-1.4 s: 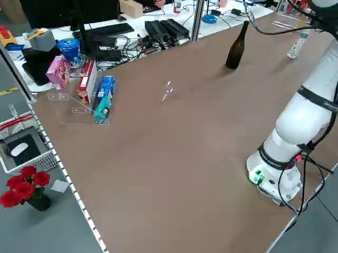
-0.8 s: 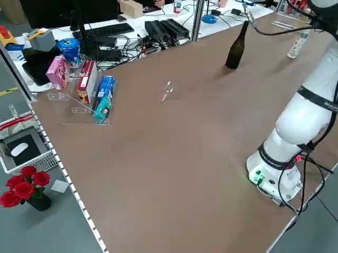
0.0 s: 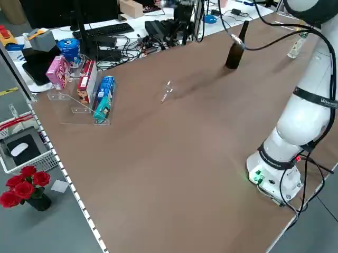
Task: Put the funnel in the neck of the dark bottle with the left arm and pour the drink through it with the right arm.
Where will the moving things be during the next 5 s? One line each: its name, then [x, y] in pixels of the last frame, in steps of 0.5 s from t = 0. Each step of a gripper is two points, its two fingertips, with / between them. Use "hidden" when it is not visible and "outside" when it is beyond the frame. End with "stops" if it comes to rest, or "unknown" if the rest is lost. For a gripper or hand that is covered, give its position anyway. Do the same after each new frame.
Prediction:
clear funnel: [168, 91] [168, 91] [168, 91] [169, 87] [173, 70] [177, 52] hidden hidden hidden hidden hidden
black robot gripper: [170, 42]/[184, 45] [167, 56]/[178, 58] [165, 70]/[173, 70] [164, 78]/[170, 78] [168, 63]/[173, 63] [173, 49]/[176, 48] outside outside outside outside outside

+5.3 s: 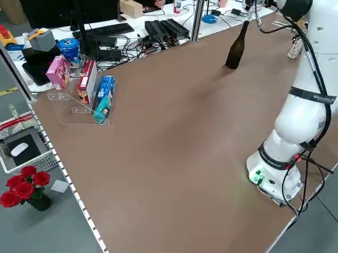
black robot gripper: [246, 10]/[249, 10] [244, 12]/[247, 12] [242, 14]/[245, 14] [240, 10]/[257, 10] [232, 15]/[255, 14] [221, 26]/[241, 25] [212, 35]/[230, 33] outside outside outside outside

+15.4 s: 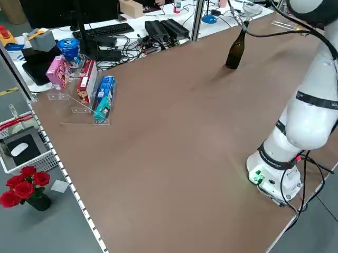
clear plastic drink bottle: hidden hidden [298, 37] [297, 43] [296, 44] stops
black robot gripper: outside outside [293, 34]/[301, 40] [292, 40]/[300, 46] [291, 41]/[300, 47] [291, 42]/[300, 48] [290, 43]/[300, 49] [289, 44]/[300, 49] [288, 45]/[300, 50] [291, 43]/[302, 49] [294, 41]/[304, 48]

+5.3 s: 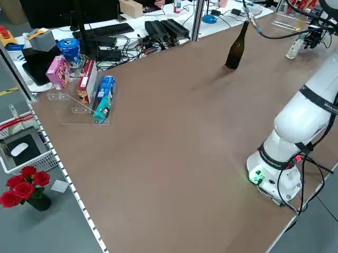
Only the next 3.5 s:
black robot gripper: [296, 40]/[306, 48] [302, 29]/[311, 35] [305, 22]/[314, 28] outside outside outside outside outside

